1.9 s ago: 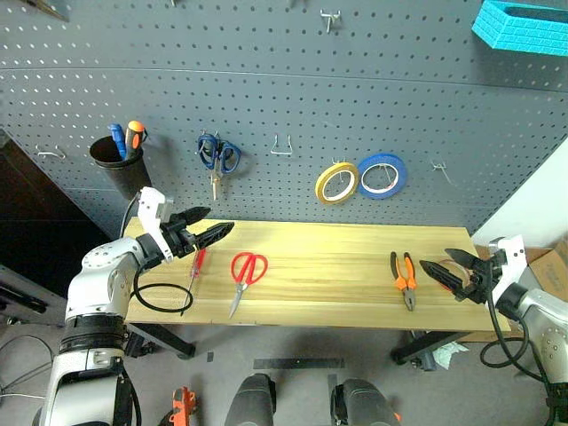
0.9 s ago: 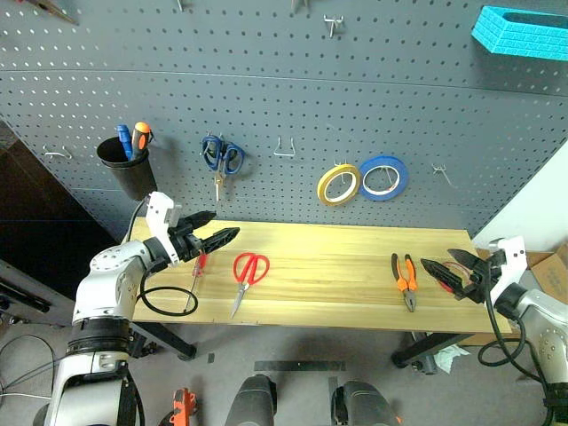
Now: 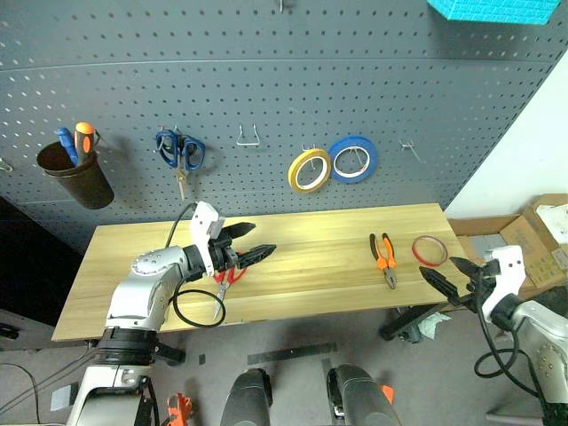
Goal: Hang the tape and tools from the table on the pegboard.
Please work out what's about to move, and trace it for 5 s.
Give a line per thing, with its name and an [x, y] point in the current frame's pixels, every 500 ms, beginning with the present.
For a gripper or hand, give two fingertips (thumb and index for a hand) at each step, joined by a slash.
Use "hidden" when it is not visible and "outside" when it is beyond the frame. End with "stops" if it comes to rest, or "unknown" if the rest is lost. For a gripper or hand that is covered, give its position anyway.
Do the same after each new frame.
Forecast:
red tape roll: [430, 251] [450, 245] [462, 238] [466, 231] [468, 227] [469, 226] [484, 223] [531, 185] [552, 113] [542, 121] [493, 125]
orange and black pliers: [384, 259] [401, 253] [411, 245] [413, 240] [414, 236] stops
red-handled scissors: [226, 283] [233, 264] [234, 252] [232, 247] [231, 244] stops
red-handled screwdriver: [171, 286] [176, 268] [175, 255] [171, 250] [169, 247] [167, 245] stops
left gripper: [257, 225]/[277, 246] [243, 226]/[267, 248] [256, 225]/[279, 251] [299, 233]/[320, 263] [321, 237]/[341, 270] [320, 226]/[344, 258] [337, 189]/[364, 229] [344, 165]/[373, 213] [342, 158]/[373, 205] [335, 160]/[367, 204] [335, 156]/[367, 201]
right gripper: [419, 267]/[449, 257] [414, 260]/[445, 250] [423, 244]/[455, 238] [435, 235]/[468, 231] [436, 235]/[469, 230] [445, 234]/[467, 231] [463, 226]/[473, 224] [500, 184]/[509, 184] [519, 112]/[532, 114] [509, 116]/[523, 120] [469, 122]/[480, 124]
human hand: outside outside outside [2, 233]/[12, 234] [12, 234]/[33, 235] [12, 238]/[39, 240] outside outside outside outside outside

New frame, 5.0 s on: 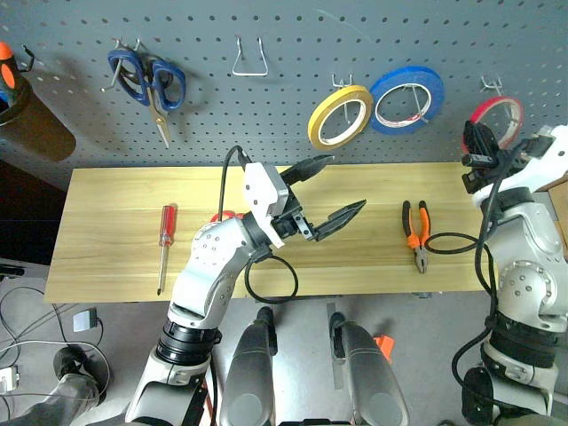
red tape roll: [493, 125] [488, 123] [483, 120] [479, 118] [482, 117] [481, 115] [482, 115] [481, 115] [485, 117] [484, 119] [486, 125]
orange and black pliers: [417, 235] [416, 234] [415, 234] [413, 233] [415, 232] [414, 231] [414, 231] [409, 229] [376, 213] [329, 162] [282, 92]
left gripper: [335, 156]/[367, 201] [329, 159]/[359, 202] [322, 163]/[352, 204] [295, 212]/[318, 249] [293, 226]/[314, 264] [295, 227]/[316, 264] [294, 227]/[315, 264] [283, 213]/[306, 247] [269, 178]/[292, 214] [244, 148]/[271, 181] [218, 132]/[250, 159]
right gripper: [469, 122]/[480, 124] [454, 128]/[480, 131] [439, 134]/[480, 137] [398, 226]/[430, 221] [404, 221]/[441, 220] [403, 223]/[439, 221] [397, 230]/[431, 228] [397, 233]/[420, 230] [367, 227]/[382, 215] [321, 182]/[342, 165] [271, 114]/[299, 97]

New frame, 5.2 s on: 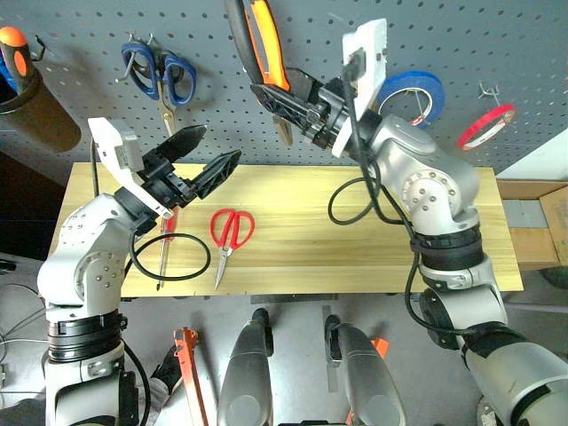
red tape roll: [486, 127] [470, 132] [467, 133] [464, 133] stops
orange and black pliers: [264, 64] [248, 43] [245, 20] [246, 20] [247, 25] [255, 39] [261, 48] [257, 47] [252, 49] stops
left gripper: [208, 126]/[241, 151] [212, 154]/[248, 178] [216, 158]/[253, 179] [221, 161]/[258, 180] [225, 164]/[261, 184] [227, 165]/[263, 185] [229, 167]/[264, 188] [223, 180]/[257, 200] [200, 225]/[233, 237] [193, 257]/[229, 264] [201, 257]/[237, 261]
right gripper: [251, 86]/[282, 69] [229, 64]/[264, 45] [220, 29]/[256, 12] [223, 23]/[257, 11] [225, 32]/[260, 21] [231, 47]/[276, 34] [240, 59]/[292, 41] [266, 77]/[310, 49] [300, 169]/[334, 134] [291, 270]/[312, 232] [274, 284]/[296, 245]

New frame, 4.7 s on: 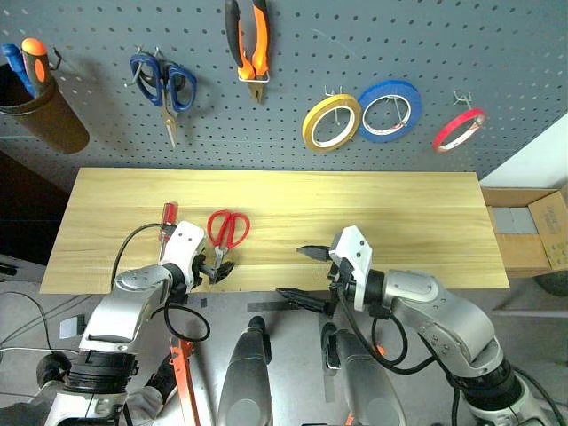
red tape roll: [459, 130] [463, 131] [464, 131] [463, 131] [462, 131] [471, 134] [474, 141] [460, 154] [446, 167] [438, 173] [436, 175]
orange and black pliers: [249, 49] [253, 49] [254, 49] [253, 49] [253, 49] [264, 48] [275, 54] [278, 76] [278, 98] [277, 110] [277, 113]
red-handled scissors: [225, 242] [227, 241] [230, 238] [244, 218] [221, 160] [193, 133] [173, 117] [186, 127] [193, 140] [199, 152] [208, 155]
red-handled screwdriver: [165, 242] [166, 241] [167, 241] [166, 241] [167, 241] [172, 239] [179, 238] [184, 247] [188, 256] [190, 263] [190, 264]
left gripper: [197, 258]/[233, 264] [204, 256]/[240, 259] [216, 252]/[234, 254] [232, 230]/[240, 233] [209, 173]/[217, 176] [184, 149]/[194, 152] [165, 136]/[177, 138] [179, 147]/[189, 149] [188, 159]/[196, 161] [194, 173]/[201, 173] [202, 176]/[209, 177]
right gripper: [275, 289]/[296, 249] [273, 280]/[296, 242] [272, 275]/[296, 237] [276, 269]/[299, 232] [283, 256]/[306, 220] [296, 183]/[325, 142] [296, 170]/[323, 124] [296, 165]/[324, 119] [296, 161]/[325, 114] stops

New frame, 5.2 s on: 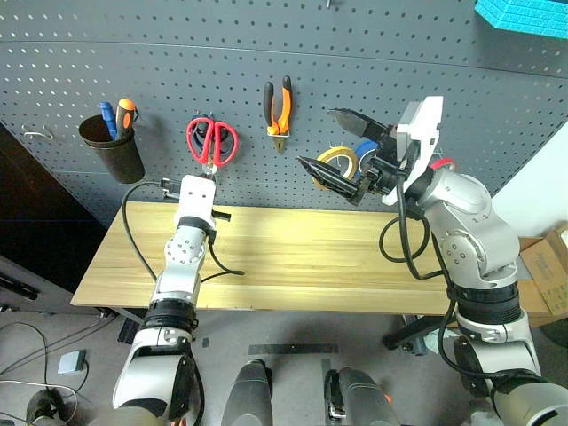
red tape roll: [436, 175] [434, 174] [436, 175] [434, 166] [442, 158] [441, 153] [442, 150] [455, 156] [466, 162] [461, 165] [459, 169]
orange and black pliers: [278, 113] [276, 113] [279, 113] [268, 103] [266, 90] [260, 83] [257, 80] [272, 79] [288, 82] [289, 85] [292, 91]
red-handled scissors: [210, 154] [210, 152] [209, 149] [203, 144] [194, 132] [178, 129] [181, 127] [194, 124] [211, 122] [209, 123] [208, 126]
red-handled screwdriver: [190, 264] [188, 264] [189, 261] [185, 258] [182, 255] [184, 254] [175, 242] [133, 160] [94, 87] [60, 31] [47, 16]
left gripper: [204, 176]/[211, 177] [179, 202]/[201, 203] [149, 233]/[184, 233] [173, 243]/[209, 245] [170, 242]/[201, 243] [184, 240]/[194, 241] [172, 226]/[183, 227] [124, 151]/[142, 149] [83, 78]/[104, 76] [37, 2]/[60, 0] [22, 0]/[46, 0]
right gripper: [296, 158]/[328, 111] [296, 175]/[326, 130] [293, 204]/[319, 163] [284, 233]/[307, 196] [277, 243]/[300, 208] [279, 246]/[302, 211] [279, 239]/[301, 201] [262, 189]/[286, 143] [255, 188]/[279, 139] stops

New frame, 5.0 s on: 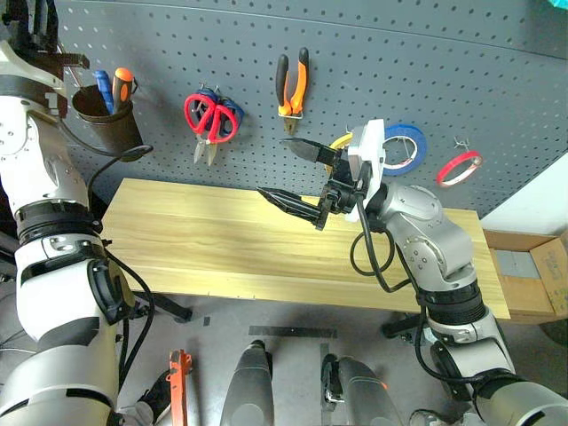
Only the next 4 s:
red tape roll: [459, 169] [455, 170] [455, 170] [454, 170] [454, 169] [451, 168] [445, 167] [439, 166] [436, 165]
orange and black pliers: [292, 91] [292, 93] [292, 93] [291, 93] [290, 93] [286, 94] [281, 97] [276, 99] [272, 101]
red-handled scissors: [208, 126] [212, 129] [218, 130] [211, 129] [209, 128] [209, 130] [204, 133] [199, 137] [200, 139]
red-handled screwdriver: [47, 16] [59, 31] [75, 37] [102, 65] [105, 94] [111, 118] [110, 120] stops
left gripper: [22, 0]/[46, 0] [34, 0]/[58, 0] [47, 2]/[74, 4] [85, 48]/[108, 49] [81, 69]/[110, 70] [70, 75]/[124, 77] [130, 128]/[175, 133] [189, 180]/[226, 188] [219, 214]/[251, 222]
right gripper: [257, 188]/[280, 141] [257, 188]/[281, 142] [259, 190]/[284, 145] [261, 195]/[286, 149] [264, 196]/[289, 152] [270, 200]/[296, 157] [302, 217]/[327, 185] [333, 235]/[359, 213] [365, 243]/[393, 233]

